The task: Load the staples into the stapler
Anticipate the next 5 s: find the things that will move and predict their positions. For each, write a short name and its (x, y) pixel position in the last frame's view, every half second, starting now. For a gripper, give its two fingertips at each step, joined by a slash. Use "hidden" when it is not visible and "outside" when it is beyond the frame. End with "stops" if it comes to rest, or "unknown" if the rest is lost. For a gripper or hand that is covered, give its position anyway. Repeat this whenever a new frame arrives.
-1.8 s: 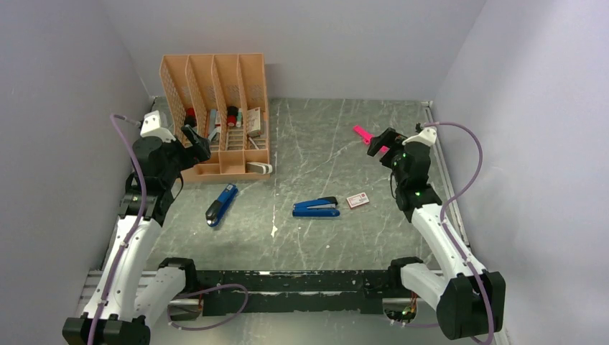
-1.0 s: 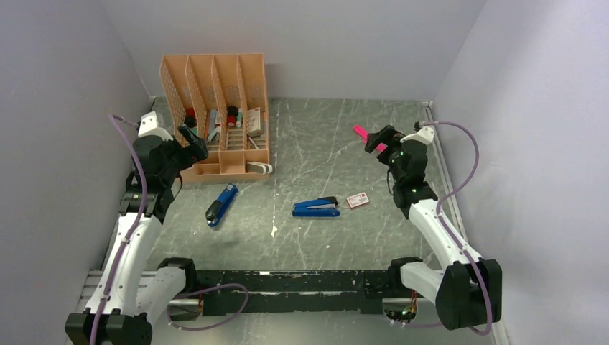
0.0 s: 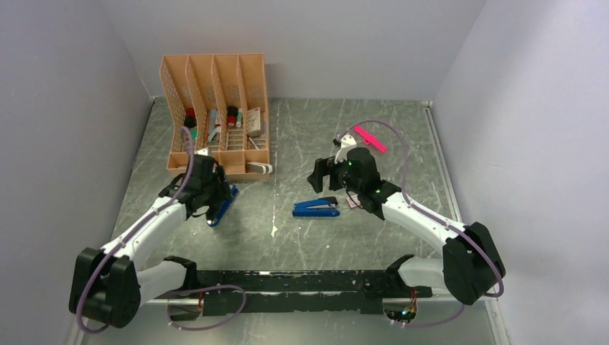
blue and black stapler: (221, 205) (222, 206) (226, 206) (232, 207) (240, 206) (249, 206) (254, 206) (254, 206) hidden (262, 209) (276, 205)
robot's left gripper: (213, 197)/(229, 192) (209, 195)/(224, 189) (214, 201)/(231, 197) (230, 197)/(238, 196) (250, 197)/(267, 194) (217, 166)/(240, 158) (186, 174)/(209, 163) (184, 178)/(207, 168) (179, 180)/(204, 172) (185, 173)/(211, 171) (214, 162)/(237, 170)
robot's right gripper: (308, 178)/(330, 171) (308, 178)/(329, 170) (307, 179)/(328, 172) (311, 176)/(333, 170) (315, 181)/(338, 176) (273, 208)/(296, 200) (239, 205)/(264, 197) (247, 212)/(265, 206) (255, 214)/(264, 210) (268, 218)/(274, 213) (278, 219)/(283, 214)

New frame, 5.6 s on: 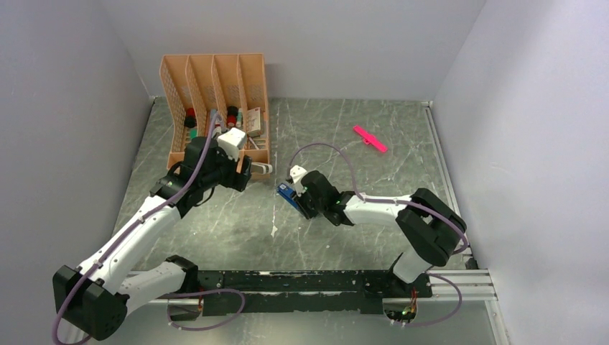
blue and black stapler: (294, 201) (284, 215) (280, 220) (280, 220) (280, 220) (281, 218) (284, 215) stops
robot's left gripper: (230, 164)/(250, 175) (243, 167)/(260, 182) (249, 167)/(264, 185) (286, 183)/(287, 204) (296, 204)/(292, 222) (297, 217)/(294, 230) (299, 215)/(298, 223) (295, 198)/(298, 204) stops
robot's right gripper: (300, 208)/(304, 203) (286, 226)/(290, 216) (291, 217)/(304, 200) (321, 193)/(340, 189) (319, 199)/(338, 193) (320, 200)/(339, 194) (321, 200)/(338, 195) (319, 201)/(333, 202) (314, 195)/(327, 198) (305, 193)/(315, 196) (304, 194)/(312, 197)

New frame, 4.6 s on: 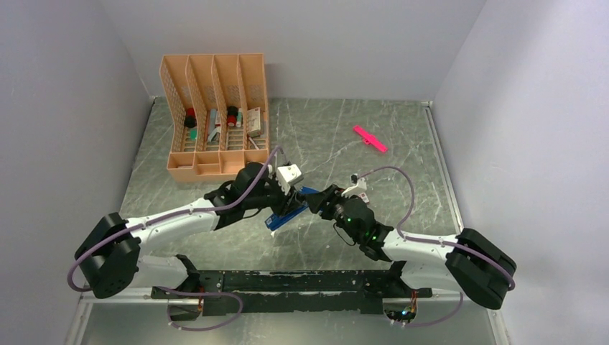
blue and black stapler: (286, 214) (286, 216) (291, 216) (301, 213) (304, 215) (304, 212) (305, 211) (305, 211) (305, 213) (305, 216) (303, 221)
robot's left gripper: (298, 198)/(302, 204) (298, 199)/(302, 206) (297, 200)/(301, 206) (285, 201)/(290, 207) (270, 218)/(275, 222) (266, 221)/(271, 223) (254, 218)/(267, 221) (258, 194)/(272, 199) (275, 205)/(285, 213) (272, 219)/(282, 227) (293, 198)/(304, 211)
robot's right gripper: (305, 194)/(314, 197) (303, 194)/(311, 197) (304, 192)/(304, 192) (320, 187)/(321, 187) (332, 186)/(333, 186) (336, 184)/(336, 185) (339, 183)/(340, 183) (339, 183)/(339, 183) (337, 183)/(337, 183) stops

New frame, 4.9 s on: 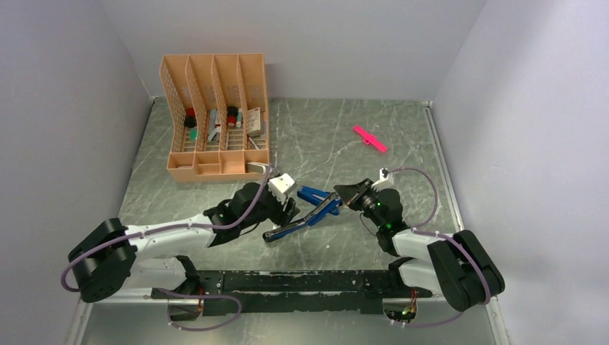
blue and black stapler: (304, 220) (302, 222) (299, 223) (296, 223) (289, 225) (284, 228) (280, 231) (280, 233) (280, 233) (280, 232) (283, 225)
robot's left gripper: (288, 197)/(299, 210) (307, 205)/(316, 219) (312, 215)/(314, 219) (303, 219)/(305, 222) (293, 224)/(294, 228) (282, 229)/(281, 234) (282, 227)/(279, 238) (286, 209)/(285, 227) (275, 199)/(281, 209) (265, 210)/(274, 213) (256, 219)/(265, 219)
robot's right gripper: (337, 187)/(337, 187) (335, 188)/(335, 188) (334, 187)/(334, 188) (336, 184)/(340, 186) (341, 183)/(347, 185) (339, 186)/(345, 187) (335, 189)/(340, 191) (327, 187)/(334, 186) (289, 220)/(296, 212) (289, 233)/(294, 224) (290, 228)/(292, 224)

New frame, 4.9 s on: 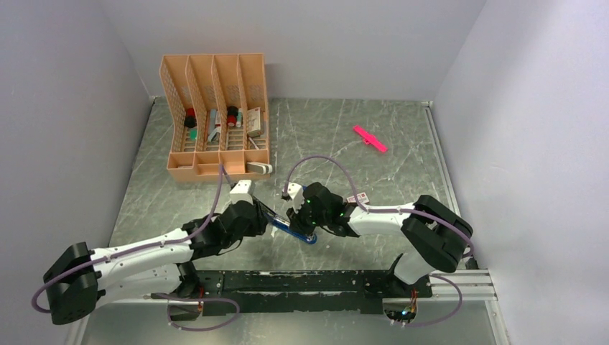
blue and black stapler: (284, 225) (282, 223) (276, 221) (269, 219) (262, 213) (259, 207) (256, 204) stops
robot's left gripper: (258, 218)/(267, 218) (250, 205)/(258, 204) (240, 193)/(246, 192) (233, 194)/(239, 192) (227, 192)/(237, 188) (210, 177)/(225, 171) (209, 179)/(225, 173) (210, 179)/(229, 173) (215, 177)/(234, 173) (220, 176)/(237, 172) (227, 177)/(244, 175)
robot's right gripper: (290, 228)/(292, 225) (288, 228)/(290, 225) (285, 228)/(287, 225) (278, 224)/(280, 221) (270, 218)/(272, 215) (265, 212)/(268, 208) (265, 209)/(268, 206) (273, 201)/(280, 193) (308, 199)/(320, 191) (328, 192)/(341, 191) (329, 193)/(341, 192)

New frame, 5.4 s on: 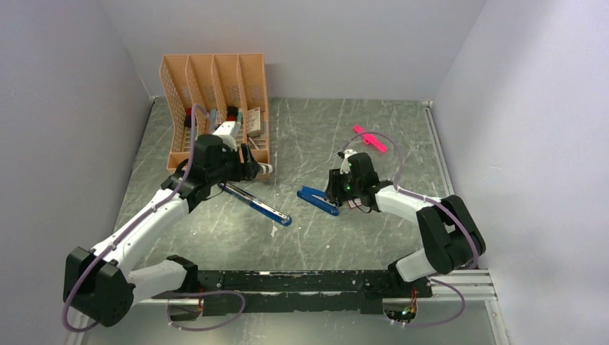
blue stapler with black tip: (320, 200) (319, 201) (320, 200) (320, 197) (319, 196) (315, 197) (306, 202) (303, 208) (301, 213) stops
robot's left gripper: (243, 166)/(259, 167) (252, 164)/(267, 168) (253, 166)/(268, 169) (253, 162)/(268, 166) (251, 162)/(266, 166) (243, 153)/(260, 158) (245, 147)/(261, 156) (270, 159)/(276, 175) (293, 158)/(290, 181) (313, 181)/(304, 201) (318, 189)/(309, 206)
robot's right gripper: (325, 194)/(335, 193) (328, 190)/(337, 188) (323, 210)/(328, 208) (322, 209)/(324, 208) (321, 212)/(324, 211) (318, 199)/(320, 198) (306, 206)/(307, 205) (305, 219)/(305, 217) stops

